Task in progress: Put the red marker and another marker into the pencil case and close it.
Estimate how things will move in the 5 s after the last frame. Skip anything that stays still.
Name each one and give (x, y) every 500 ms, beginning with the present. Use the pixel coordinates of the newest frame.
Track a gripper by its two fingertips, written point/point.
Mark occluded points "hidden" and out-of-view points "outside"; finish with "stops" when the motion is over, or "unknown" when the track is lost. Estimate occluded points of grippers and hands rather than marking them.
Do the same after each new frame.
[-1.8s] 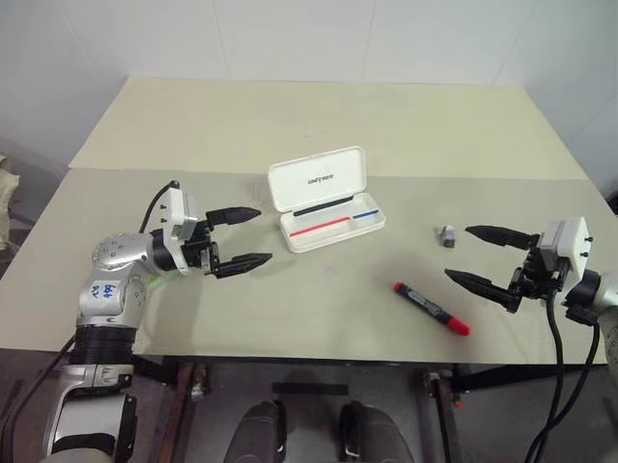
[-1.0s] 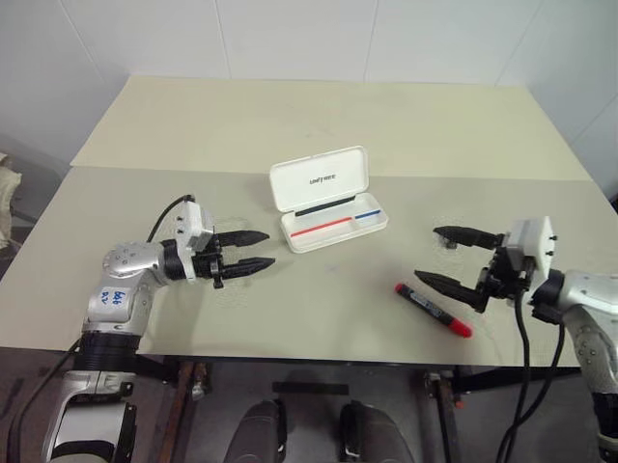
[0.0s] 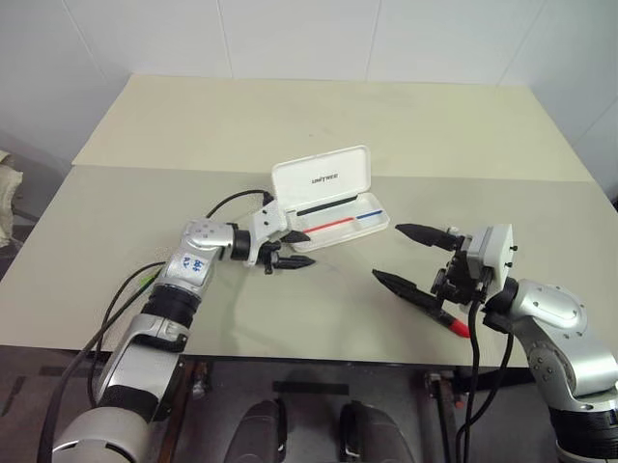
white pencil case: (326, 200) (326, 200) (324, 204) (319, 220) (317, 235) (326, 244) (323, 244) (322, 244) (321, 245) (318, 245) (315, 245)
left gripper: (311, 239)/(316, 261) (314, 238)/(317, 255) (310, 247)/(312, 256) (299, 263)/(301, 271) (291, 279)/(293, 286) (295, 287)/(295, 294) (308, 281)/(307, 318) (287, 267)/(285, 310) (267, 253)/(262, 302) (243, 249)/(239, 297) (237, 244)/(236, 293)
right gripper: (395, 227)/(372, 271) (395, 218)/(370, 263) (395, 215)/(370, 261) (394, 218)/(370, 264) (393, 220)/(370, 267) (392, 222)/(370, 267) (392, 221)/(370, 266) (418, 250)/(395, 287) (445, 279)/(420, 308) (441, 285)/(423, 309) (432, 290)/(422, 305)

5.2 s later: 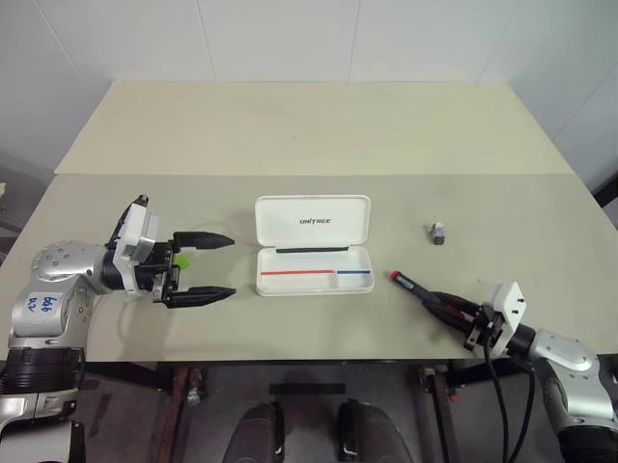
red and black marker: (432, 298) (379, 276) (316, 254) (309, 253) stops
green highlighter marker: (154, 279) (152, 281) (148, 284) hidden (142, 287) (142, 287) (142, 286) (141, 286) (175, 278) (229, 268) (283, 258)
small grey eraser: (438, 233) (434, 231) (428, 228) (425, 227) (425, 227) hidden hidden hidden hidden hidden (425, 227)
left gripper: (236, 242)/(237, 291) (232, 246)/(236, 295) (230, 252)/(238, 300) (236, 253)/(244, 301) (192, 248)/(213, 288) (107, 270)/(139, 300) (106, 280)/(132, 307) (121, 288)/(137, 303) (159, 281)/(170, 294) (212, 268)/(221, 285) (266, 256)/(271, 276)
right gripper: (430, 292)/(422, 303) (381, 269)/(375, 281) (320, 246)/(317, 260) (308, 240)/(310, 281) (319, 241)/(323, 295) (340, 235)/(336, 287) (344, 232)/(339, 285) (349, 231)/(344, 285) (360, 229)/(354, 285) (375, 227)/(368, 283) (391, 225)/(382, 282)

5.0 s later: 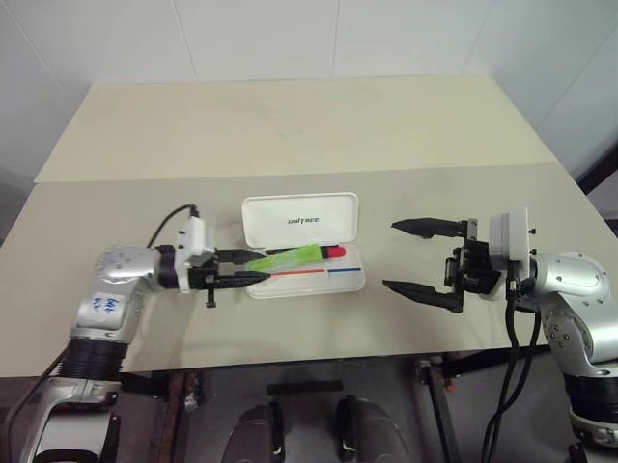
green highlighter marker: (283, 258) (292, 272) (296, 277) (296, 271) (293, 270) (294, 271) (295, 271) (295, 271) (294, 271) (284, 271) (279, 272)
small grey eraser: (425, 227) (427, 228) (430, 229) (435, 231) (433, 230) (433, 230) (433, 230) (433, 230) (433, 230) (419, 225) (406, 219)
left gripper: (266, 256)/(271, 276) (277, 267)/(281, 285) (284, 271)/(287, 288) (295, 264)/(295, 303) (299, 266)/(299, 310) (292, 278)/(292, 322) (296, 281)/(297, 325) (298, 256)/(298, 306) (275, 215)/(275, 268) (256, 212)/(257, 261) (248, 213)/(250, 261)
right gripper: (391, 225)/(382, 282) (390, 225)/(378, 282) (389, 225)/(375, 281) (390, 222)/(374, 277) (388, 222)/(372, 277) (387, 218)/(371, 274) (390, 209)/(372, 262) (418, 201)/(387, 231) (436, 231)/(416, 231) (422, 229)/(410, 232) (411, 220)/(403, 223)

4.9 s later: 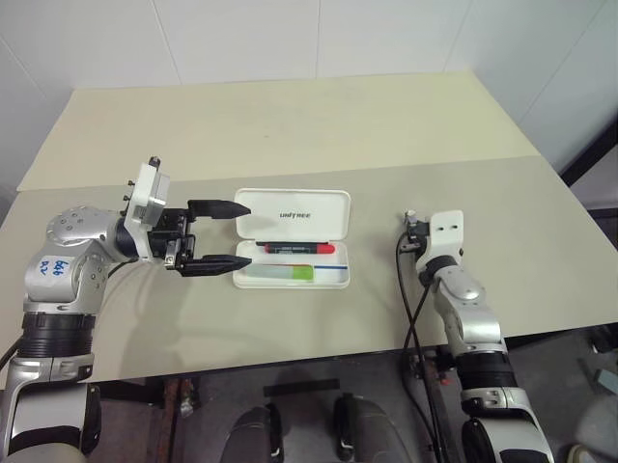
white pencil case: (292, 239) (295, 238) (298, 238) (300, 238) (300, 238) (300, 238) (300, 238) (302, 238) (305, 238) (309, 239) (310, 249)
red and black marker: (300, 248) (303, 248) (306, 248) (308, 248) (308, 248) (308, 248) (308, 248) (309, 248) (312, 248) stops
green highlighter marker: (278, 272) (282, 272) (284, 272) (286, 271) (286, 271) (286, 271) (286, 271) (287, 271) (290, 271) stops
small grey eraser: (410, 221) (390, 210) (362, 245) (334, 279) (333, 274) (338, 276) (338, 276) (339, 276) (342, 276) stops
left gripper: (251, 211)/(252, 260) (236, 220)/(240, 263) (239, 228)/(244, 272) (243, 236)/(247, 282) (245, 235)/(249, 282) (248, 233)/(253, 280) (239, 241)/(241, 269) (228, 196)/(231, 208) (228, 172)/(231, 176) (255, 183)/(257, 187) (264, 205)/(266, 210)
right gripper: (414, 223)/(407, 225) (398, 209)/(388, 215) (369, 242)/(362, 250) (340, 274)/(336, 285) (339, 268)/(334, 281) (336, 242)/(330, 286) (390, 239)/(380, 284) (391, 230)/(381, 275) (390, 221)/(378, 267) (388, 215)/(374, 262) (386, 213)/(371, 259)

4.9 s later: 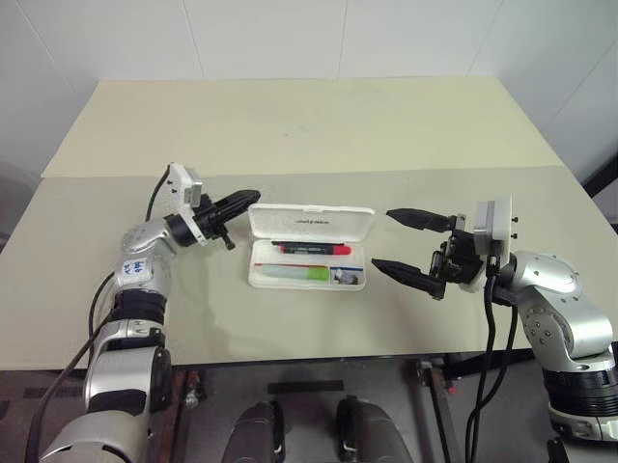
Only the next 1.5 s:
white pencil case: (310, 246) (310, 263) stops
left gripper: (259, 191)/(261, 196) (285, 263)/(286, 267) (301, 270)/(302, 274) (291, 247)/(291, 251)

